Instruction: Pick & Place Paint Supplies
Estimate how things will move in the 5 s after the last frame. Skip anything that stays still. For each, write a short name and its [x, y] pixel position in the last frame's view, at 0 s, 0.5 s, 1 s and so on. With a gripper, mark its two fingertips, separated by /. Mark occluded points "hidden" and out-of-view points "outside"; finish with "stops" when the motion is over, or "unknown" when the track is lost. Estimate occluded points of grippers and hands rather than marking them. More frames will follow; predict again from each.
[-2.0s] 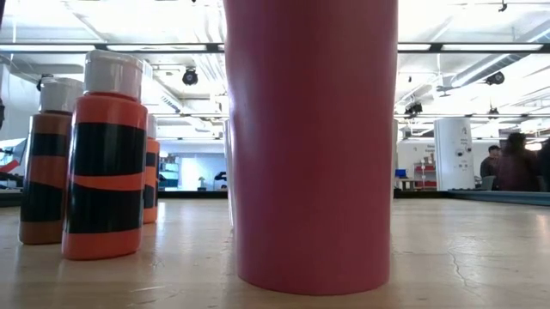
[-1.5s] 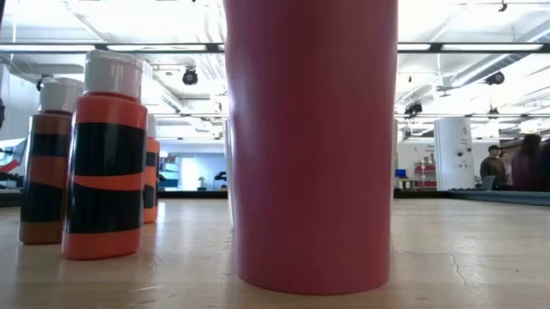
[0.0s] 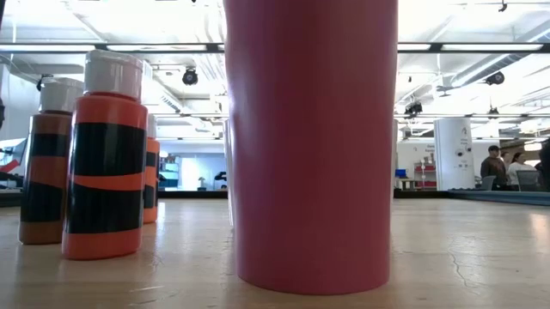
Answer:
robot's left gripper: outside outside outside outside outside outside [298, 28]/outside [250, 24]/outside [235, 16]/outside [233, 25]/[234, 2] [233, 25]/[235, 3]
robot's right gripper: outside outside outside outside outside outside outside outside outside outside/[325, 1] [308, 22]/[312, 35]

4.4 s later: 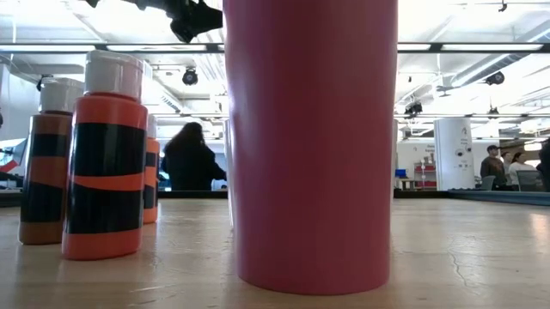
robot's left gripper: [234, 22]/outside [233, 24]/[235, 3] [233, 25]/[234, 4] [233, 25]/[234, 4] [233, 26]/[234, 6] [233, 26]/[234, 6] [233, 25]/[234, 5] [233, 25]/[234, 4] [233, 25]/[234, 5] [231, 31]/[230, 9] [181, 65]/[173, 42]
robot's right gripper: outside [308, 14]/[312, 28] [307, 49]/[312, 59] [299, 83]/[302, 89] [303, 99]/[305, 104] [298, 104]/[300, 108] [301, 115]/[303, 119] [297, 112]/[301, 119] [303, 52]/[306, 64] outside [388, 11]/[388, 13]

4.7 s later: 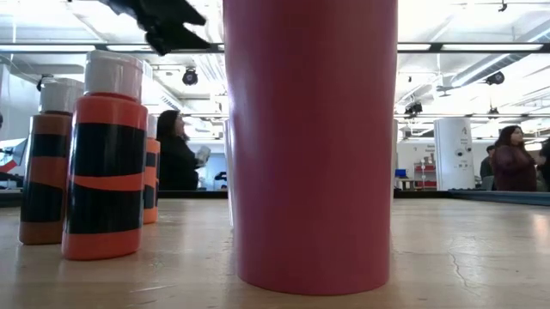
robot's left gripper: [208, 47]/[204, 25] [164, 86]/[147, 59] [129, 135]/[98, 116] [122, 150]/[81, 133] [122, 160]/[82, 144] [120, 159]/[76, 142] [117, 155]/[66, 137] [130, 163]/[72, 148] [143, 184]/[80, 173] [166, 178]/[109, 174] [164, 179]/[121, 174]
robot's right gripper: outside [402, 25]/[402, 27] [415, 41]/[416, 45] [406, 40]/[409, 44] [396, 35]/[400, 41] [388, 29]/[394, 38] [389, 28]/[396, 39] [389, 27]/[397, 39] [390, 29]/[397, 39] stops

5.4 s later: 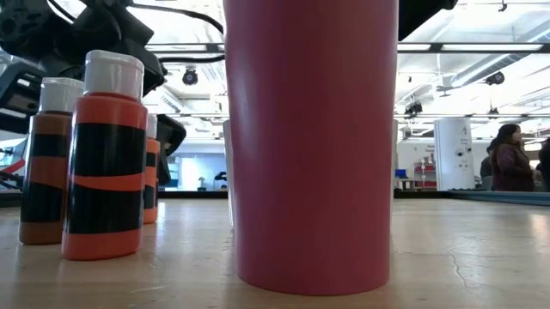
orange paint bottle: [139, 170] [140, 168] [155, 129] hidden hidden hidden hidden hidden hidden hidden hidden
robot's left gripper: [166, 179]/[125, 174] [163, 195]/[127, 193] [160, 158]/[143, 151] [194, 87]/[188, 82] [237, 43]/[235, 36] [283, 29]/[284, 23] [299, 11]/[301, 3] [304, 5]/outside [304, 5]/outside [302, 10]/outside [264, 6]/outside
robot's right gripper: [393, 31]/[399, 40] [393, 30]/[399, 41] [381, 23]/[387, 33] outside outside outside outside outside outside outside outside

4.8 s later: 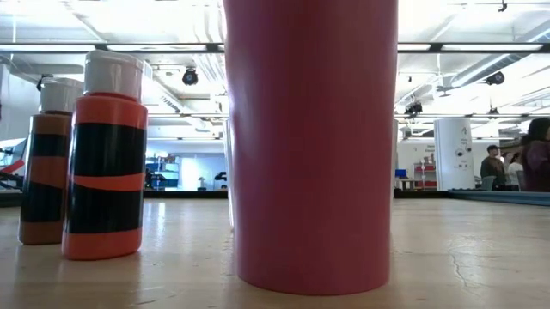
robot's left gripper: [284, 17]/[283, 3] outside outside outside outside outside outside outside outside outside outside
robot's right gripper: outside outside outside outside/[348, 6] [349, 20]/[349, 33] [353, 36]/[352, 49] [350, 77]/[350, 87] [344, 105]/[345, 113] [347, 109]/[348, 118] [342, 70]/[343, 90] outside

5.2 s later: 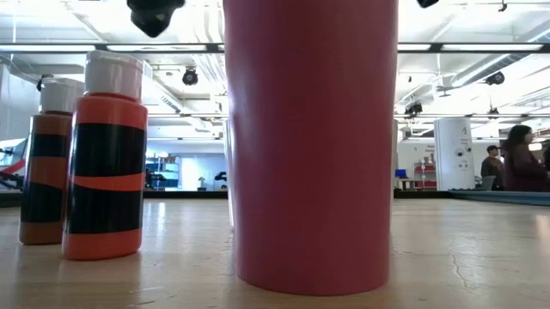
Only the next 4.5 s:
brown paint bottle: [55, 164] [55, 164] [55, 164] [55, 164] [54, 163] [54, 161] [53, 160] [45, 155] [36, 150] [31, 147]
robot's left gripper: [183, 6]/outside [98, 23]/outside [64, 95]/outside [58, 138]/outside [61, 186]/outside [64, 189]/outside [89, 169]/outside [83, 185]/outside [96, 187]/outside [75, 158]/[21, 157]

